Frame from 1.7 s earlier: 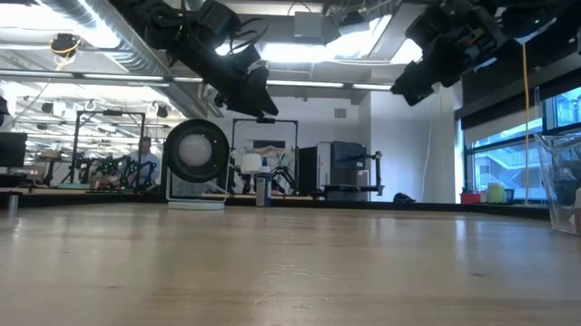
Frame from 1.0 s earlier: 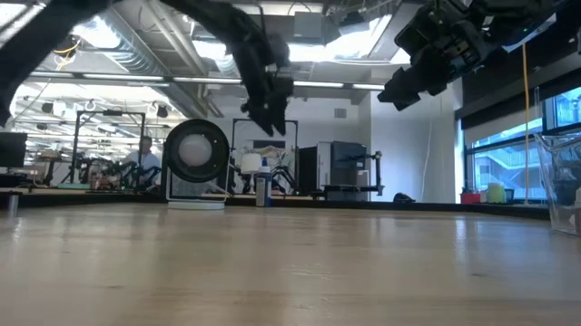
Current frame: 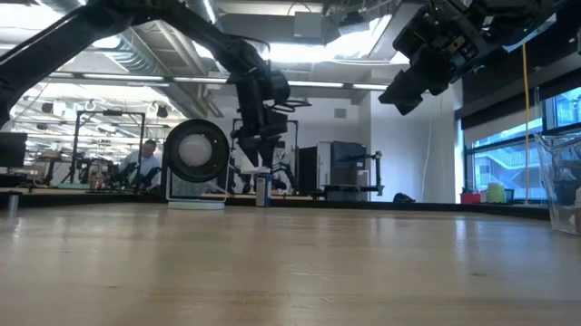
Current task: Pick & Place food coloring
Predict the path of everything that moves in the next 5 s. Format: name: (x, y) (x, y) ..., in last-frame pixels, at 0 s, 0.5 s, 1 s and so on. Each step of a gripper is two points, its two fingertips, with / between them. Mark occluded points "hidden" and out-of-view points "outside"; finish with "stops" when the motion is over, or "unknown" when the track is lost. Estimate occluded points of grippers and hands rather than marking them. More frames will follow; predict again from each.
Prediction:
blue food coloring bottle: (263, 184) (264, 184) (264, 184) (285, 181) (311, 178) (325, 176) (342, 171) (350, 179) stops
robot's left gripper: (256, 164)/(268, 166) (258, 170)/(269, 171) (263, 170)/(269, 171) (278, 165)/(283, 163) (316, 158)/(315, 155) (329, 150)/(325, 147) (344, 147)/(342, 144) (349, 156)/(351, 156) (349, 156)/(351, 156) (359, 129)/(365, 123) (343, 60)/(347, 42)
robot's right gripper: (387, 91)/(380, 99) (388, 92)/(381, 100) (389, 94)/(382, 102) (393, 97)/(386, 106) (392, 99)/(385, 108) (393, 100)/(386, 108) (393, 100)/(386, 109) (398, 105)/(392, 114) (399, 105)/(392, 114) (400, 106)/(393, 115) (406, 108)/(399, 117)

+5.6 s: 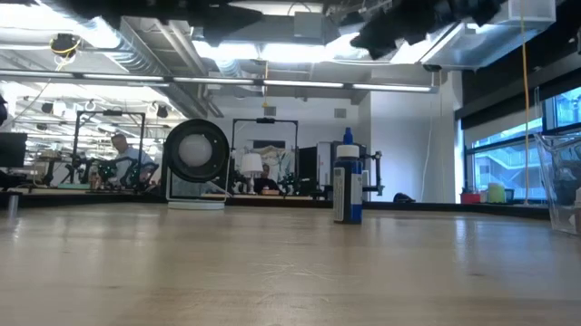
blue food coloring bottle: (348, 179) (348, 179) (348, 179) (348, 179) (348, 179) (398, 128) (448, 77) (488, 36) hidden hidden hidden
robot's left gripper: (264, 16)/outside (255, 15)/outside (255, 15)/outside (255, 16)/outside (255, 17)/outside (255, 18)/outside (255, 18)/outside (255, 23)/(253, 5) stops
robot's right gripper: (361, 37)/(352, 44) (342, 10)/(331, 22) (340, 42)/(328, 64) (345, 127)/(332, 137) (349, 146)/(338, 152) (348, 152)/(341, 155) (362, 110)/(357, 115) (508, 1)/(501, 19) outside outside outside

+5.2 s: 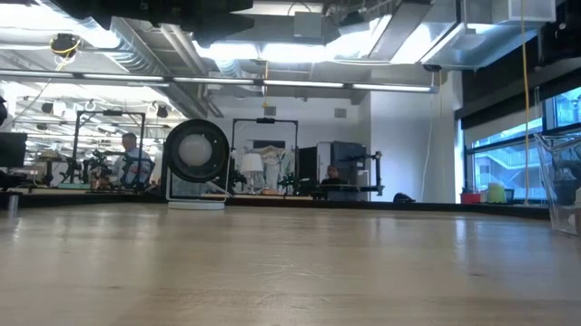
robot's left gripper: (254, 23)/(253, 5) (254, 24)/(253, 5) (254, 24)/(253, 5) (254, 24)/(253, 6) (254, 24)/(253, 5) (247, 25)/(245, 7) (201, 43)/(200, 24) (180, 66)/(176, 46) (174, 85)/(171, 68) (171, 107)/(171, 93) (170, 113)/(170, 97)
robot's right gripper: outside outside outside outside (485, 53)/(483, 56) (423, 34)/(415, 48) (449, 70)/(442, 82) (462, 80)/(456, 91) (459, 100)/(457, 109) (457, 120)/(457, 123) (457, 120)/(457, 122)

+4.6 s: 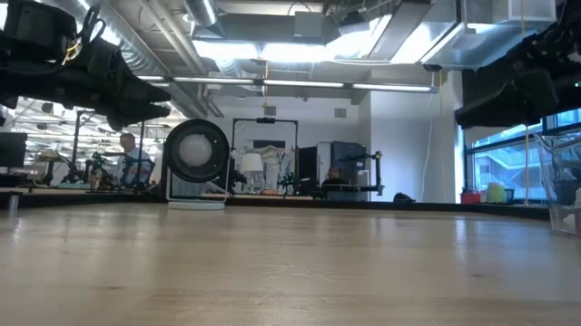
robot's left gripper: (170, 112)/(171, 99) (169, 107)/(170, 90) (165, 93)/(162, 79) stops

